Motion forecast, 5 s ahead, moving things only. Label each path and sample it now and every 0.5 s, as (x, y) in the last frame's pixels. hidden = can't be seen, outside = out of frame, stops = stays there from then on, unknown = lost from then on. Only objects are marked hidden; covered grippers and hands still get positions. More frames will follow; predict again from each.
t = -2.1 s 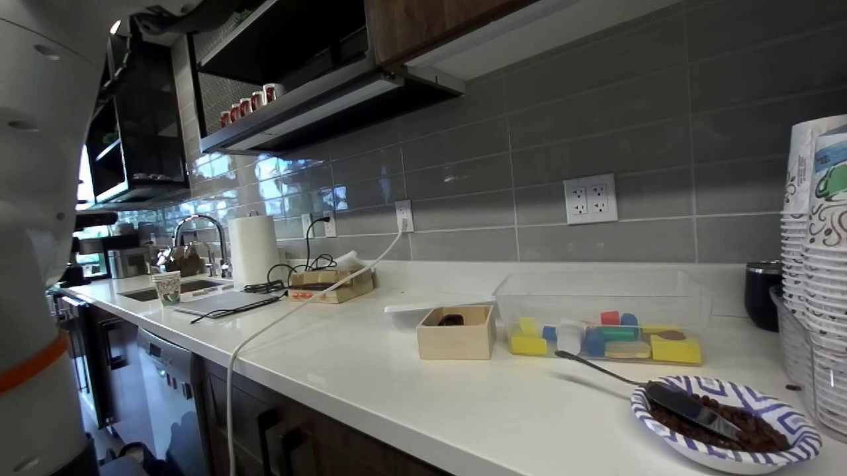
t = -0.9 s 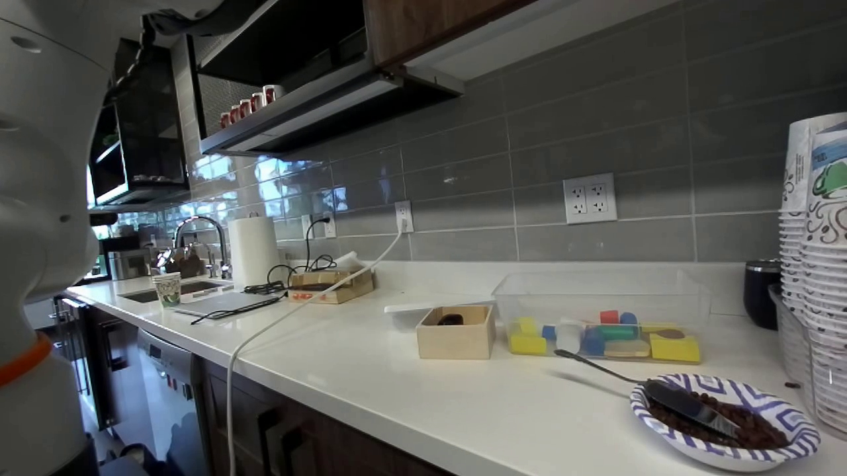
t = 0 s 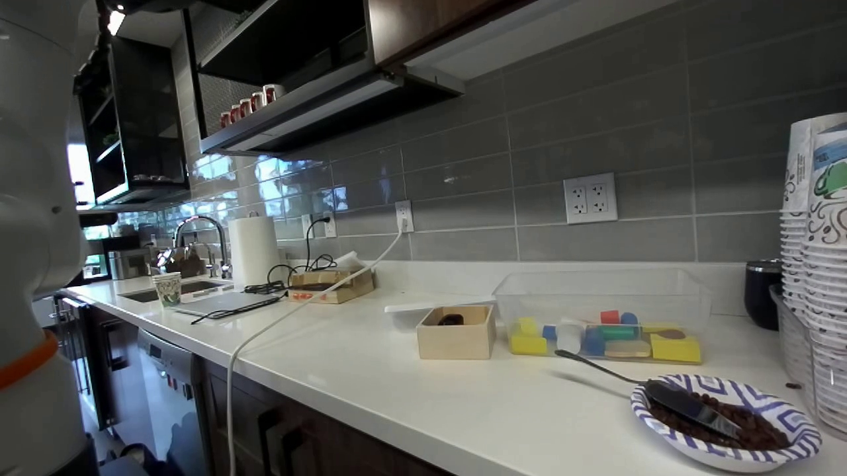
brown wooden cabinet door: (414, 19) (404, 19) (397, 19) (391, 19) stops

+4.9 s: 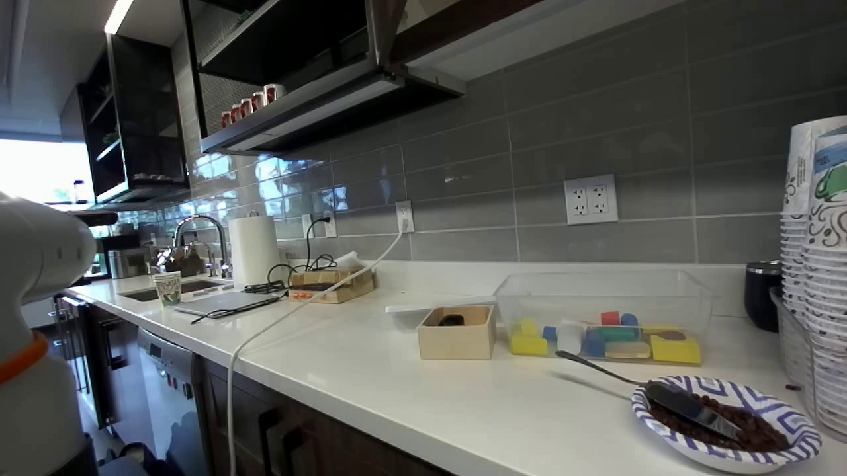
brown wooden cabinet door: (384, 19) (388, 19) (392, 19) (397, 19) (401, 19) (404, 19) (407, 19) stops

